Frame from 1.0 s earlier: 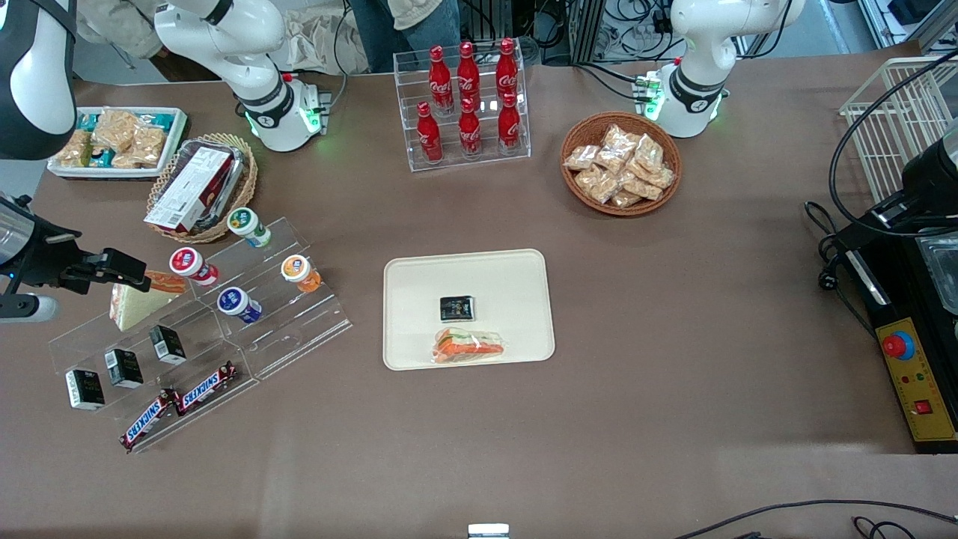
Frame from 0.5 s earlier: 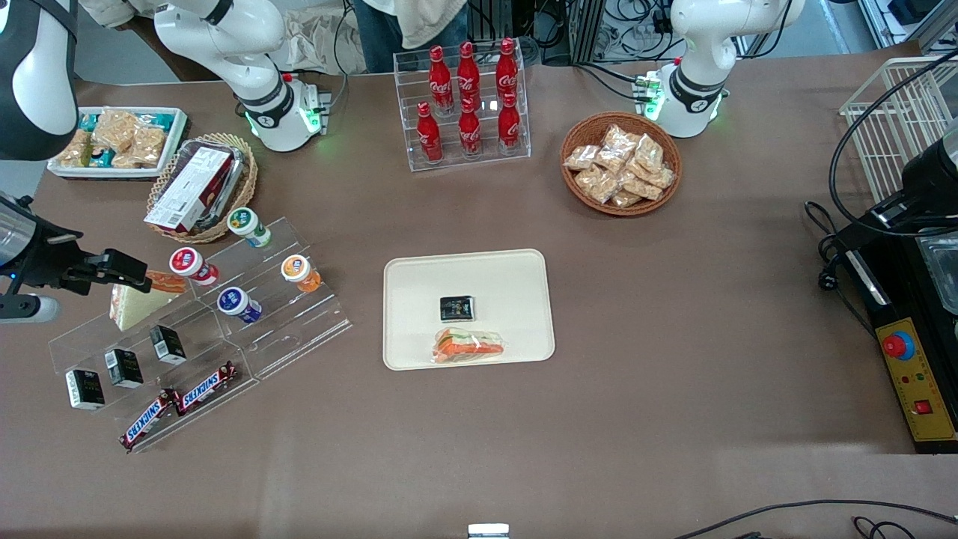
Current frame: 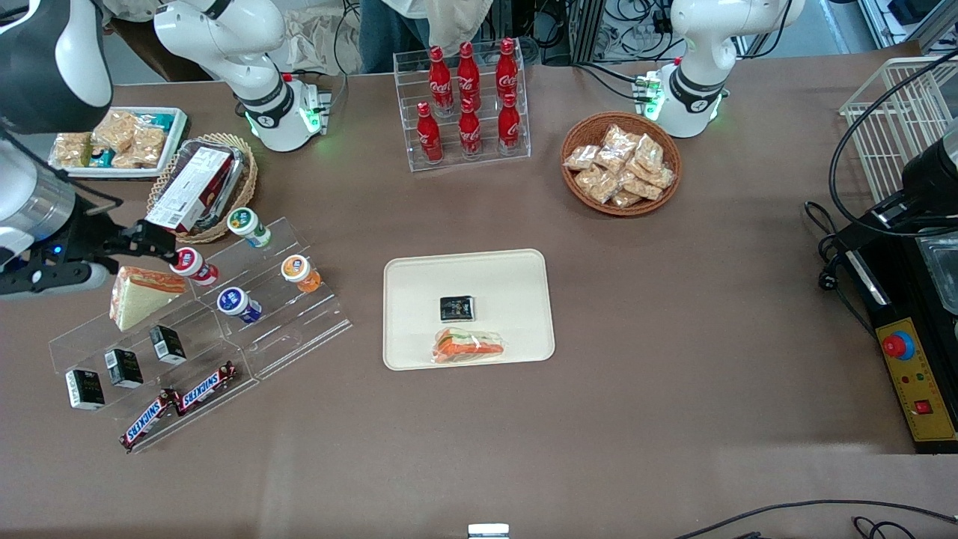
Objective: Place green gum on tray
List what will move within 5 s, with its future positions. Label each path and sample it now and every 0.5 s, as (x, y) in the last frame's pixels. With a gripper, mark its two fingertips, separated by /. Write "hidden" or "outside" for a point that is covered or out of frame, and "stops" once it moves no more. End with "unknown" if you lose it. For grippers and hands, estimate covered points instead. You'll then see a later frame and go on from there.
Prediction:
green gum bottle: (249, 226) (249, 226) (249, 226) (249, 226) (249, 226) (249, 226) (250, 226) (252, 227) (254, 227) (302, 240) (358, 256)
robot gripper: (180, 255)/(175, 238) (205, 218)/(203, 202) (229, 212)/(228, 197) (245, 211)/(246, 195) (254, 213)/(256, 197) (257, 217)/(262, 199) (257, 222)/(263, 202) (256, 226)/(263, 206) (255, 230)/(262, 209) (303, 245)/(311, 224) (361, 262)/(369, 241)

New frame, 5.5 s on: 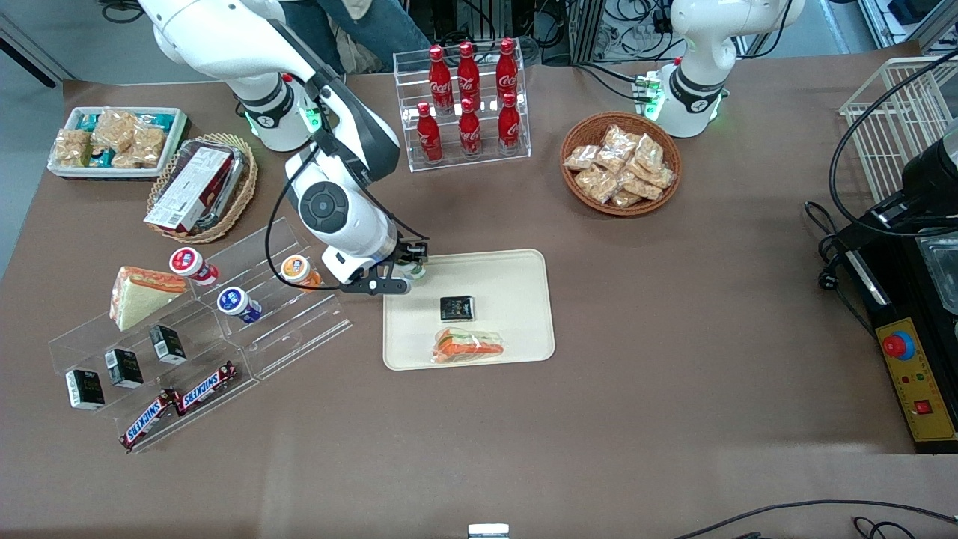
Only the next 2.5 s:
robot gripper: (415, 277)/(422, 256) (412, 288)/(419, 268) (413, 291)/(421, 272) (414, 294)/(423, 276) (385, 283)/(392, 266) (336, 263)/(341, 249)

